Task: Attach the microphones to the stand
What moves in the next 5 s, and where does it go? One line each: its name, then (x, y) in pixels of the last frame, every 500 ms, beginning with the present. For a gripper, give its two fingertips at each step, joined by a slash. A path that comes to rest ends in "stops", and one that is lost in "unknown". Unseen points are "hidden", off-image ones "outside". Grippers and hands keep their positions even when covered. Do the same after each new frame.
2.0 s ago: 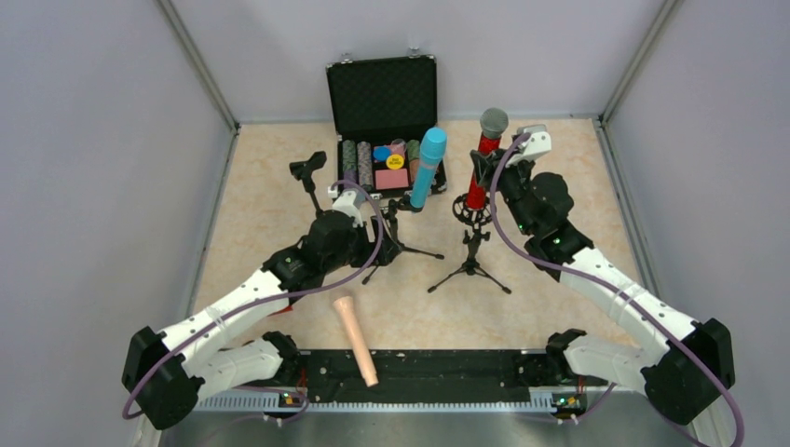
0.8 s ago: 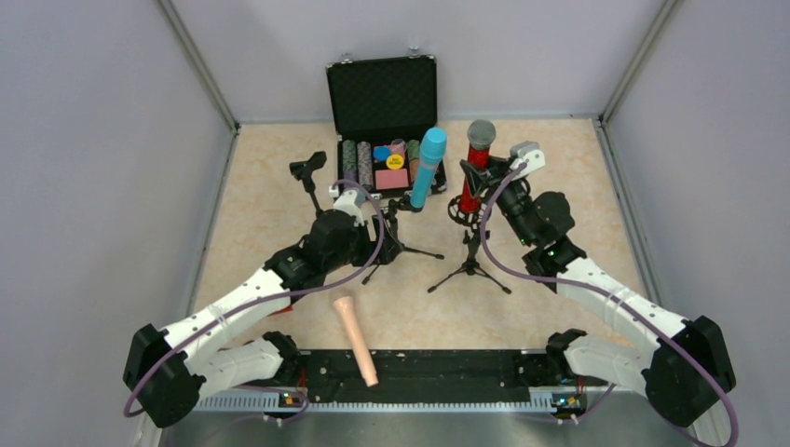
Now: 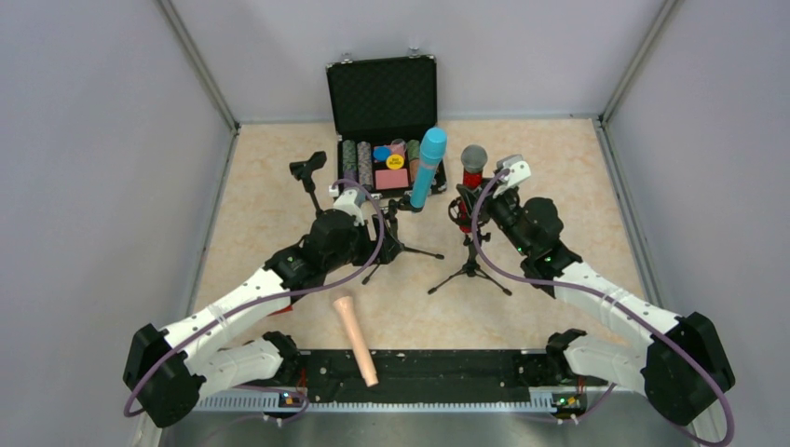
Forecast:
red microphone: (470, 186) (472, 188) (472, 188) (472, 188) (472, 188) (472, 188) (472, 188) (473, 186) (477, 182) (484, 172) (494, 145)
black tripod stand with ring mount: (470, 245) (470, 245) (470, 245) (470, 245) (470, 245) (470, 245) (470, 245) (469, 245) (473, 244) (480, 239) (480, 221)
robot's left gripper: (376, 248)/(401, 247) (376, 247)/(401, 247) (376, 247)/(401, 247) (368, 239)/(394, 240) (350, 236)/(379, 238) (331, 235)/(363, 240) (334, 236)/(366, 242) (339, 238)/(370, 245) (343, 239)/(373, 246) stops
robot's right gripper: (461, 184)/(473, 178) (446, 199)/(479, 182) (448, 200)/(481, 184) (462, 204)/(497, 191) (467, 212)/(502, 203) (461, 228)/(495, 222) (455, 242)/(484, 238) (456, 241)/(474, 238) (462, 237)/(472, 235) (470, 227)/(482, 224) (478, 198)/(490, 196)

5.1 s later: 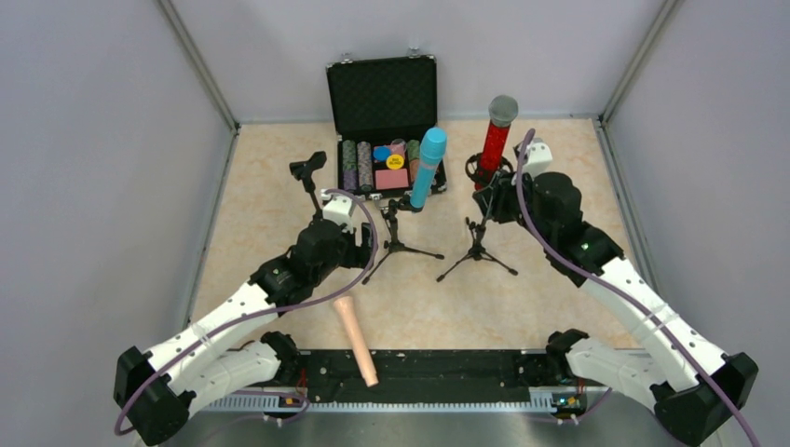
red microphone: (495, 141) (506, 104) (505, 90) (502, 81) (499, 89) (496, 118) (494, 149) stops
black tripod stand with ring mount: (480, 219) (486, 183) (485, 168) (482, 157) (479, 157) (477, 168) stops
robot's left gripper: (346, 238)/(376, 245) (347, 238)/(377, 245) (348, 238)/(378, 245) (349, 238)/(379, 245) (349, 238)/(379, 245) (349, 238)/(379, 245) (347, 235)/(377, 241) (349, 208)/(381, 213) (335, 129)/(362, 123) (355, 172)/(380, 164) (364, 176)/(387, 171)
robot's right gripper: (477, 192)/(489, 190) (482, 159)/(495, 156) (489, 137)/(501, 136) (482, 127)/(493, 126) (478, 124)/(490, 123) (467, 130)/(495, 125) (466, 139)/(498, 134) (466, 150)/(498, 146) (468, 167)/(498, 162) (471, 213)/(499, 210) (470, 219)/(497, 216)

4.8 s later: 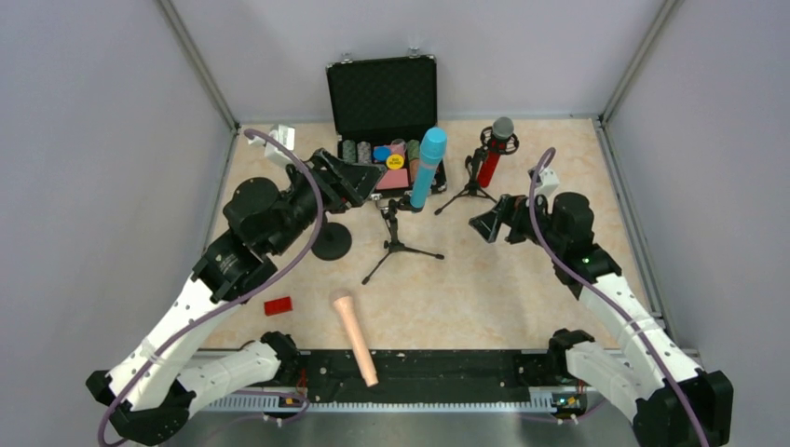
robot's left gripper: (361, 172)/(383, 166) (352, 200)/(384, 201) (338, 206)/(375, 213) (345, 217)/(381, 223) (356, 219)/(389, 224) (353, 222)/(386, 227) (344, 224)/(379, 229) (329, 171)/(369, 179) (290, 162)/(331, 166) (285, 167)/(325, 174) (301, 164)/(335, 175)
robot's right gripper: (471, 220)/(498, 216) (467, 218)/(494, 215) (461, 207)/(487, 202) (466, 119)/(484, 119) (443, 103)/(456, 109) (426, 97)/(434, 104) (425, 149)/(440, 149) (433, 207)/(453, 202) (434, 218)/(454, 211) (434, 220)/(455, 213) (434, 225)/(454, 218)

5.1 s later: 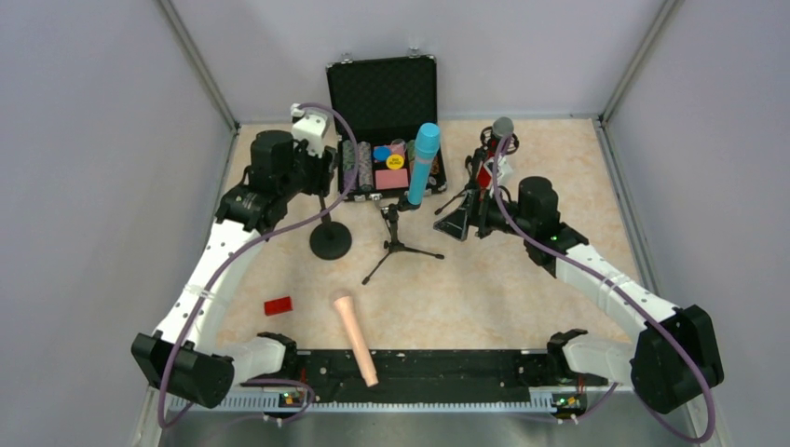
black round-base stand: (326, 210) (327, 209) (330, 203) (332, 222) (376, 249) (402, 261) (413, 259) stops
robot's left gripper: (310, 166)/(333, 174) (309, 171)/(328, 178) (301, 168)/(321, 177) (297, 184)/(317, 193) (338, 203)/(352, 213) (371, 211)/(382, 223) (396, 211)/(408, 225) (411, 209)/(422, 225) (407, 196)/(429, 229) (390, 205)/(415, 235) (356, 248)/(387, 254)
robot's right gripper: (434, 225)/(454, 218) (434, 226)/(455, 219) (435, 227)/(455, 220) (435, 225)/(456, 218) (436, 224)/(459, 217) (438, 225)/(462, 220) (440, 227)/(464, 223) (441, 228)/(466, 224) stops

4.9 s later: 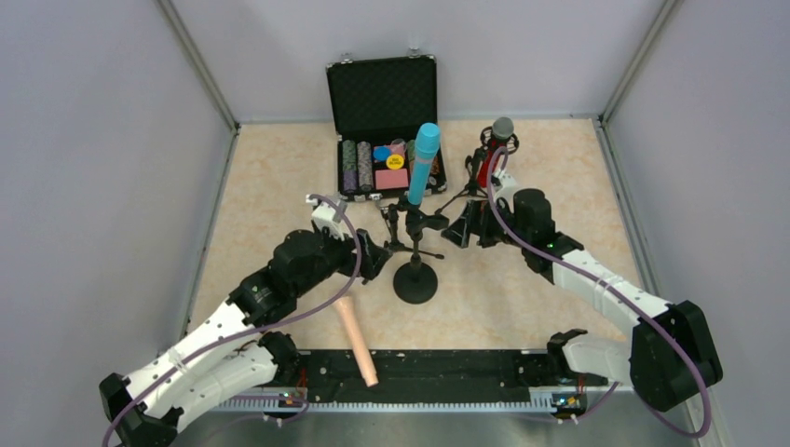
peach microphone: (355, 340) (355, 340) (355, 340) (354, 340) (352, 340) (358, 296) (382, 263) (403, 244) (418, 239) (428, 235) (431, 233)
robot's left gripper: (360, 243)/(390, 251) (341, 284)/(371, 274) (333, 311)/(367, 302) (341, 322)/(365, 317) (346, 319)/(359, 317) (352, 270)/(365, 270) (384, 245)/(395, 249) (412, 224)/(417, 235) (429, 219)/(432, 232) (441, 217)/(443, 228) (443, 215)/(445, 226)
robot's right gripper: (442, 233)/(467, 229) (442, 236)/(467, 232) (442, 236)/(466, 232) (442, 236)/(466, 232) (442, 237)/(466, 233) (444, 232)/(467, 224) (452, 215)/(472, 196) (450, 226)/(459, 200) (448, 238)/(448, 208) (434, 248)/(430, 220) (422, 251)/(418, 230)

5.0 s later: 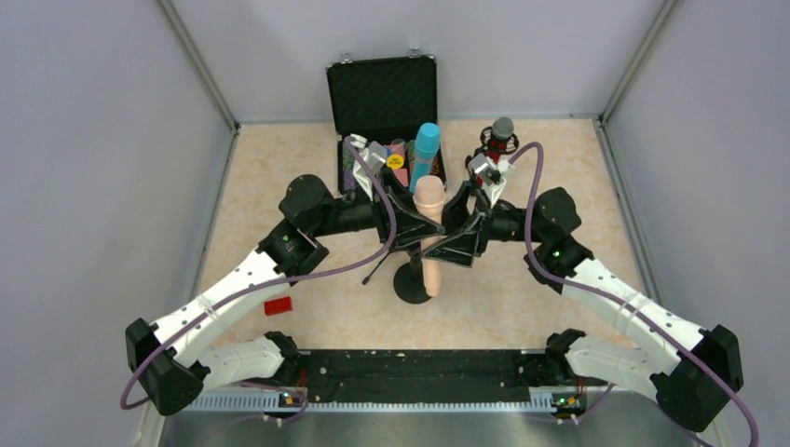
peach microphone: (431, 233) (432, 230) (431, 224) (446, 213) (468, 206) (479, 208) (478, 212) (477, 213) (469, 208) (463, 210) (460, 215)
robot's left gripper: (443, 215)/(445, 226) (444, 211)/(446, 222) (430, 191)/(444, 213) (396, 187)/(419, 202) (389, 207)/(415, 219) (397, 220)/(420, 246) (413, 221)/(428, 258) (423, 218)/(431, 259) (417, 218)/(419, 258) (422, 226)/(421, 264) (424, 225)/(423, 262)
robot's right gripper: (421, 252)/(417, 231) (419, 245)/(416, 235) (417, 237)/(416, 227) (428, 221)/(430, 213) (452, 210)/(454, 204) (465, 209)/(466, 204) (464, 213)/(466, 210) (463, 216)/(467, 212) (453, 217)/(458, 211) (448, 213)/(454, 205) (446, 220)/(452, 211)

